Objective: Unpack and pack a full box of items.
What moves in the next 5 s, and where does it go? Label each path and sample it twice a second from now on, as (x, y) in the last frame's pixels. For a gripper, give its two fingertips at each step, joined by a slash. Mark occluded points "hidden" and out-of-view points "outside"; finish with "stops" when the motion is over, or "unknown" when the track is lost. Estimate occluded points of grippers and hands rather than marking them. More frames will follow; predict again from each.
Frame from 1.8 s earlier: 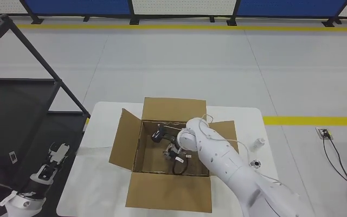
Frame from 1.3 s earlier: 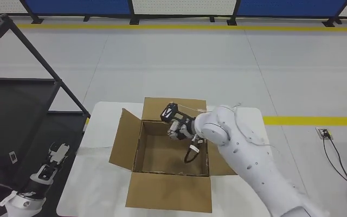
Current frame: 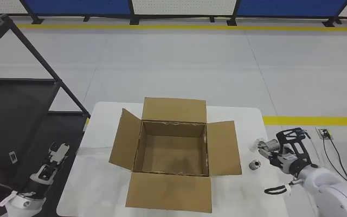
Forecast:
large flanged metal cylinder: (269, 146) (270, 175) (262, 175) (262, 178) (266, 182) (265, 182) (263, 180) (263, 180) (264, 180) (268, 184) (267, 183)
robot's left gripper: (64, 144)/(66, 146) (64, 144)/(65, 146) (64, 144)/(66, 146) (64, 144)/(66, 146) (64, 144)/(66, 146) (64, 144)/(66, 146) (64, 144)/(66, 146) (57, 148)/(59, 149) (58, 150)/(59, 152) (56, 151)/(57, 152) (51, 150)/(51, 151)
robot's right gripper: (260, 150)/(276, 146) (265, 181)/(278, 175) (257, 181)/(269, 175) (253, 182)/(273, 172) (253, 182)/(274, 170) (268, 185)/(295, 174) (256, 176)/(278, 165) (239, 173)/(252, 160) (237, 168)/(245, 160) (232, 150)/(238, 153) (229, 149)/(230, 149)

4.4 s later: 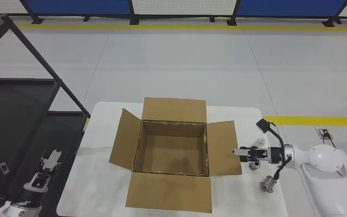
large flanged metal cylinder: (268, 184) (267, 183) (264, 180) (263, 178) (266, 182) (267, 183) (265, 181) (263, 179) (264, 174) (266, 168) (253, 160)
robot's right gripper: (234, 152)/(240, 154) (230, 149)/(231, 150) (226, 147)/(226, 147) (230, 145)/(236, 148) (258, 175)/(274, 165) (261, 174)/(278, 165) (263, 188)/(279, 164) (260, 188)/(275, 166) (260, 186)/(271, 171) (264, 175)/(272, 164) (250, 165)/(261, 151)

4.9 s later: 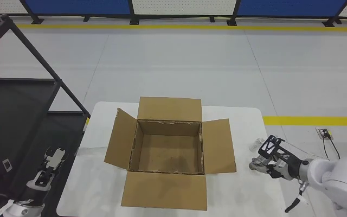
large flanged metal cylinder: (261, 161) (222, 154) (184, 147) (167, 144) (168, 143) (171, 148) (172, 153) stops
robot's right gripper: (257, 168)/(267, 155) (216, 154)/(226, 140) (172, 147)/(183, 134) (163, 148)/(173, 136) (163, 148)/(173, 136) (168, 154)/(175, 142) (171, 160)/(178, 147) (164, 161)/(178, 136) (159, 155)/(172, 130) (162, 156)/(174, 129) (163, 158)/(175, 130)

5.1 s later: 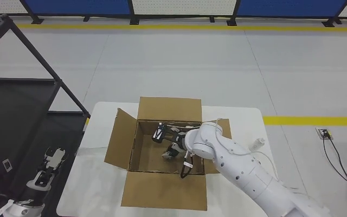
small round metal coupling: hidden hidden (255, 164) (255, 164) (255, 164) (255, 163) (249, 156) (210, 148) (176, 144) (164, 153) (157, 159)
robot's right gripper: (163, 158)/(175, 130) (167, 140)/(185, 116) (224, 145)/(255, 129) (249, 163)/(277, 153) (245, 171)/(268, 160) (249, 166)/(258, 162) (253, 155)/(258, 151) (218, 138)/(224, 133) (170, 142)/(174, 135) (154, 151)/(157, 145) (153, 161)/(155, 154)

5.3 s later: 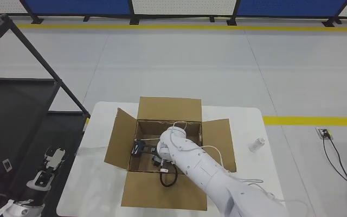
robot's right gripper: (154, 163)/(156, 155) (153, 164)/(157, 151) (149, 160)/(155, 138) (153, 152)/(157, 127) (165, 133)/(172, 108) (165, 134)/(173, 107) (163, 134)/(170, 106) (179, 127)/(188, 98) (210, 135)/(225, 104) (248, 138)/(277, 124) (249, 147)/(274, 138)

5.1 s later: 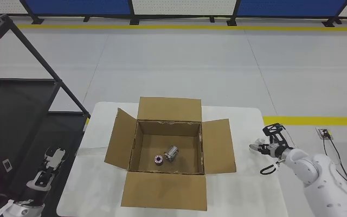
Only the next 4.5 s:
small white bottle: (257, 145) (260, 139) (237, 113) (216, 123) (194, 134) (181, 141) (181, 145) stops
robot's left gripper: (59, 148)/(61, 151) (59, 148)/(61, 151) (59, 148)/(61, 151) (59, 148)/(61, 151) (59, 148)/(61, 151) (59, 148)/(61, 151) (59, 148)/(61, 151) (59, 148)/(61, 151) (73, 145)/(85, 148) (107, 145)/(127, 152)
robot's right gripper: (249, 147)/(272, 139) (253, 140)/(258, 138) (234, 113)/(239, 109) (181, 137)/(182, 130) (178, 144)/(179, 138) (177, 146)/(179, 134) (177, 144)/(180, 129) (174, 144)/(179, 112) (174, 146)/(179, 112) (203, 140)/(210, 109)

